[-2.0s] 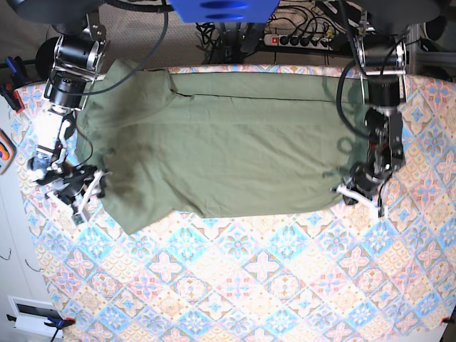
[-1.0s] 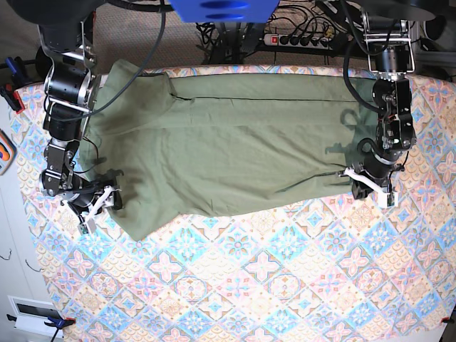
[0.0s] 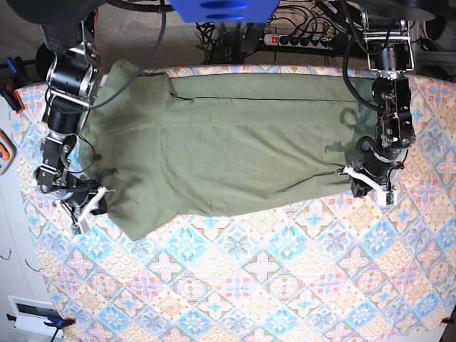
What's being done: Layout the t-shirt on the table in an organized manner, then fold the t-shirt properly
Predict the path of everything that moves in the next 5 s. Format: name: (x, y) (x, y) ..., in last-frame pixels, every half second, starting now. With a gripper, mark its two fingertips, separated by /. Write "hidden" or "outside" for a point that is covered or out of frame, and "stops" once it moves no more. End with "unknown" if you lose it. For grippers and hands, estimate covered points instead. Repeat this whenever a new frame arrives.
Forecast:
green t-shirt: (219, 143) (221, 143) (221, 143) (220, 146) (218, 150) (217, 149) (220, 139) (213, 130) (209, 126) stops
robot's left gripper: (354, 193)/(353, 193) (363, 194)/(361, 195) (360, 192)/(358, 193) (359, 192)/(358, 192) (359, 192)/(358, 192) (360, 193)/(358, 193) (379, 186)/(378, 186) (372, 155)/(371, 155) (370, 135)/(369, 135) (366, 121)/(363, 122) (366, 125)/(352, 127)
robot's right gripper: (105, 203)/(102, 204) (95, 193)/(88, 194) (116, 202)/(95, 203) (124, 205)/(103, 208) (116, 207)/(114, 207) (105, 213)/(104, 213) (92, 196)/(91, 197) (79, 186)/(77, 186) (83, 147)/(82, 148) (87, 152)/(78, 155) (68, 161)/(56, 165)

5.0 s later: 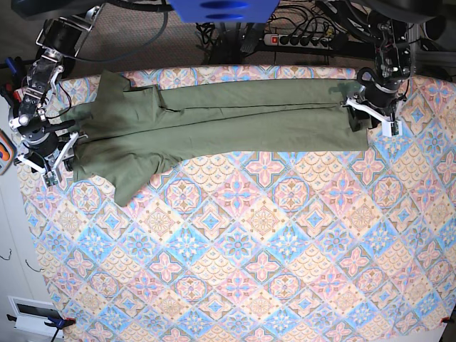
robot's left gripper: (366, 125)/(352, 127) (368, 137)/(354, 140) (364, 137)/(350, 139) (364, 137)/(350, 139) (364, 137)/(350, 139) (364, 137)/(350, 139) (364, 137)/(350, 139) (364, 136)/(350, 138) (365, 141)/(351, 144) (370, 143)/(356, 145) (386, 132)/(374, 135)
robot's right gripper: (68, 161)/(56, 165) (96, 195)/(83, 201) (111, 195)/(92, 203) (120, 196)/(101, 203) (132, 195)/(113, 202) (130, 191)/(120, 194) (117, 190)/(115, 190) (113, 168)/(112, 168) (97, 129)/(96, 130) (94, 122)/(82, 129) (80, 129)/(66, 135)

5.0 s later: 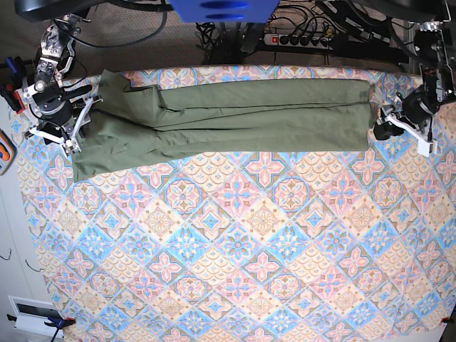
green t-shirt: (214, 121) (214, 121) (214, 121) (214, 121) (250, 125) stops
robot's left gripper: (386, 132)/(374, 135) (382, 127)/(364, 132) (358, 118)/(342, 124) (344, 116)/(339, 117) (384, 131)/(382, 131) (395, 142)/(393, 143) (331, 131)/(330, 132) (316, 131)/(309, 132) (313, 135)/(295, 135) (347, 145)/(327, 146) (362, 142)/(361, 142)
robot's right gripper: (80, 129)/(66, 135) (80, 133)/(67, 139) (80, 137)/(67, 143) (82, 136)/(68, 142) (82, 136)/(68, 141) (82, 136)/(68, 141) (81, 136)/(67, 142) (82, 136)/(68, 142) (82, 138)/(67, 143) (105, 134)/(92, 142) (134, 138)/(113, 147)

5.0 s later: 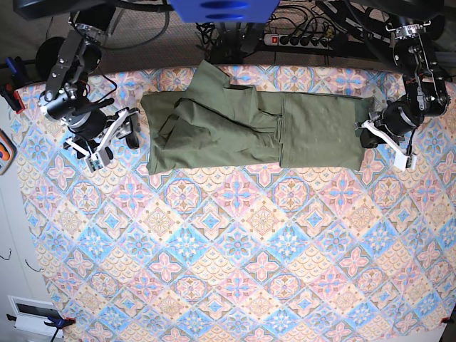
green t-shirt: (247, 126) (247, 126) (247, 126) (247, 126) (252, 126) (231, 135) (192, 145) (177, 151) (211, 152) (222, 152) (221, 153)
robot's left gripper: (362, 142)/(361, 142) (359, 136)/(358, 136) (358, 136)/(357, 136) (358, 136)/(357, 136) (358, 140)/(357, 140) (358, 140)/(357, 140) (358, 140)/(358, 140) (351, 139)/(350, 139) stops
robot's right gripper: (134, 138)/(113, 147) (163, 134)/(133, 144) (181, 126)/(155, 131) (186, 130)/(161, 134) (195, 120)/(179, 124) (176, 122)/(174, 122) (119, 154)/(117, 154) (99, 175)/(97, 175) (191, 171)/(188, 172) (223, 155)/(219, 158) (269, 133)/(258, 147)

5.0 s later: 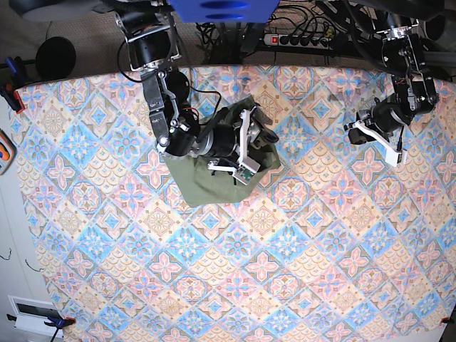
robot's left gripper: (351, 138)/(350, 138) (346, 137)/(345, 137) (342, 136)/(341, 136) (333, 134)/(333, 134) (328, 132)/(327, 132) (265, 129)/(264, 128) (232, 155)/(231, 155) (248, 137)/(248, 136) (252, 134)/(251, 133) (251, 133)/(250, 133) (256, 132)/(255, 131)
robot's right gripper: (269, 133)/(258, 147) (258, 146)/(247, 163) (222, 157)/(219, 160) (234, 165)/(231, 167) (260, 164)/(258, 167) (189, 197)/(186, 199) (171, 171)/(168, 173) (161, 163)/(158, 165) (176, 174)/(173, 177) (192, 157)/(189, 160) (166, 155)/(163, 157)

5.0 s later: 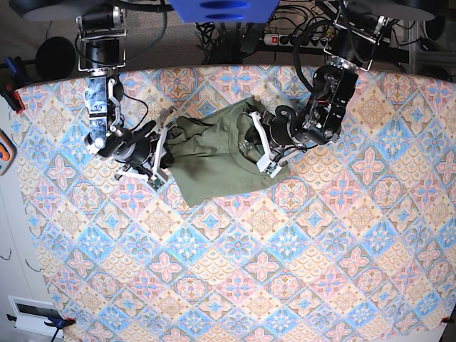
green t-shirt: (223, 153) (223, 153) (223, 153) (221, 154) (212, 159) (203, 164) (200, 165) (201, 164) (202, 164) stops
robot's left gripper: (256, 132)/(255, 131) (259, 132)/(259, 131) (230, 109)/(230, 109) (237, 111)/(236, 111) (242, 140)/(242, 140) (224, 180)/(224, 180) (262, 181)/(262, 181) (290, 165)/(289, 165) (260, 166)/(259, 166) (198, 172)/(197, 172) (213, 163)/(213, 162)
robot's right gripper: (166, 155)/(163, 157) (159, 186)/(156, 188) (193, 202)/(191, 204) (219, 188)/(217, 190) (170, 165)/(168, 167) (151, 142)/(149, 145) (132, 162)/(130, 164) (154, 201)/(151, 203) (181, 189)/(178, 191) (170, 183)/(168, 185) (168, 162)/(165, 164)

